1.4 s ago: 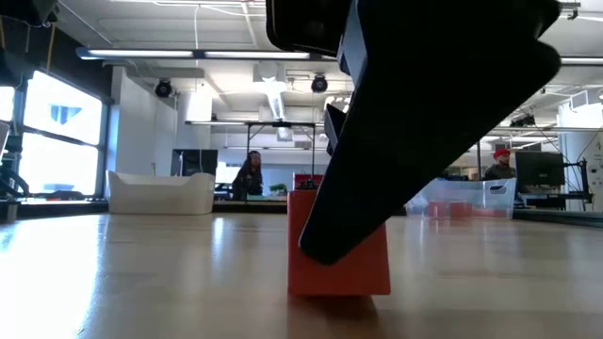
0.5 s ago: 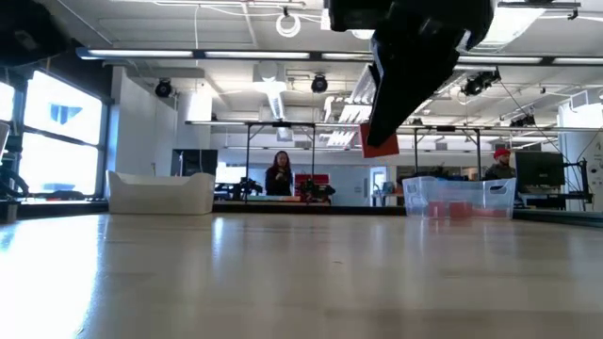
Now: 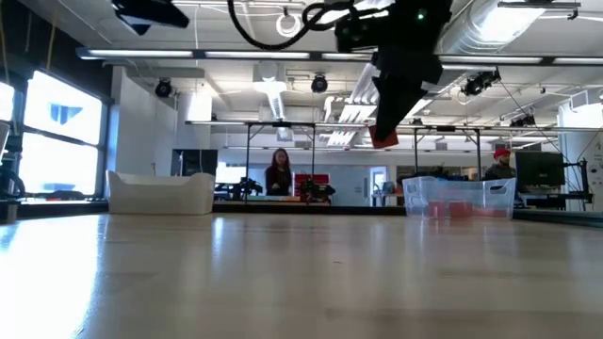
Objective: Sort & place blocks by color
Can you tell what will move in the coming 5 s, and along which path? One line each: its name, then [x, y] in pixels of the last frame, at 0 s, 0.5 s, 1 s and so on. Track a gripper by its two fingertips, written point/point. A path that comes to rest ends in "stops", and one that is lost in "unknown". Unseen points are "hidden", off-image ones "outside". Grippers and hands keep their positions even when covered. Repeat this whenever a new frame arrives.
red block: [383, 137] [403, 139] [423, 142] [443, 144] [443, 161] [443, 178] [444, 194] [448, 202] [446, 209] stops
robot's left gripper: [183, 24]/[168, 2] [218, 38]/[213, 29] [217, 60]/[215, 56] [217, 60]/[214, 53] [224, 50]/[221, 41] stops
robot's right gripper: [376, 140]/[376, 136] [389, 135]/[390, 131] [409, 143]/[411, 137] [438, 149]/[442, 145] [414, 154]/[420, 152] [427, 177]/[434, 176] [430, 178]/[446, 174] [437, 174]/[450, 171] [459, 171]/[471, 172] [527, 155]/[529, 164] outside

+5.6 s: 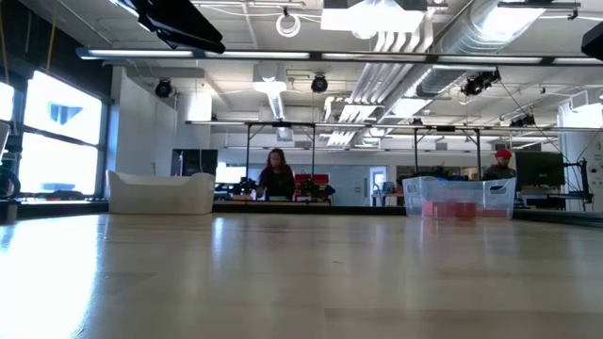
tan wooden block: hidden hidden hidden hidden [515, 208] [373, 180] [311, 142] [276, 88] [262, 26] [261, 3] hidden
robot's left gripper: [224, 50]/[221, 42] [227, 46]/[224, 36] [227, 46]/[224, 36] [227, 45]/[224, 36] [228, 45]/[223, 38] [228, 47]/[224, 40] [228, 72]/[234, 63] [231, 80]/[237, 61] [240, 48]/[241, 18] [249, 8]/outside [254, 19]/outside
robot's right gripper: outside outside outside outside [512, 228]/[500, 226] [362, 196]/[363, 195] [304, 160]/[305, 158] [266, 104]/[269, 102] [248, 26]/[253, 24] outside outside

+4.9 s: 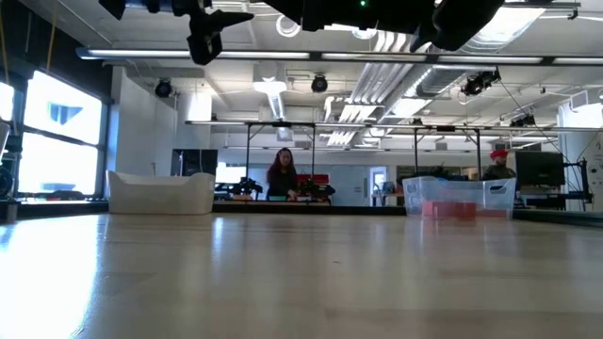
tan wooden block: hidden hidden [261, 6] hidden hidden hidden [215, 3] [119, 7] [8, 9] hidden hidden
robot's left gripper: [252, 13]/outside [257, 20]/outside [257, 11]/outside [259, 13]/outside outside outside [235, 6]/outside [140, 25]/[131, 3] outside outside outside
robot's right gripper: outside outside [250, 6]/[256, 3] outside outside outside [236, 8]/[245, 4] [250, 30]/[263, 28] [252, 36]/[265, 35] [253, 40]/[266, 39] [254, 46]/[267, 45]

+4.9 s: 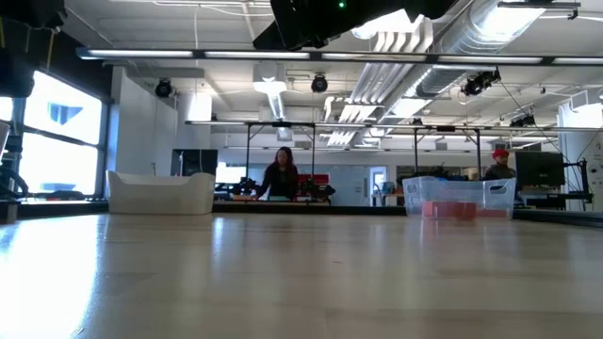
robot's left gripper: outside outside [55, 7]/outside outside [163, 25]/[137, 3] [156, 44]/[133, 24] [142, 45]/[117, 27] [137, 45]/[109, 28] [145, 51]/[124, 42] [144, 48]/[122, 33] [146, 51]/[126, 36]
robot's right gripper: [254, 44]/[266, 43] [257, 56]/[268, 53] [271, 80]/[281, 73] [321, 83]/[325, 84] [366, 82]/[370, 84] [418, 74]/[421, 82] [440, 94]/[442, 103] [453, 87]/[447, 99] [456, 81]/[456, 90] [459, 91]/[458, 98] [459, 92]/[458, 99]

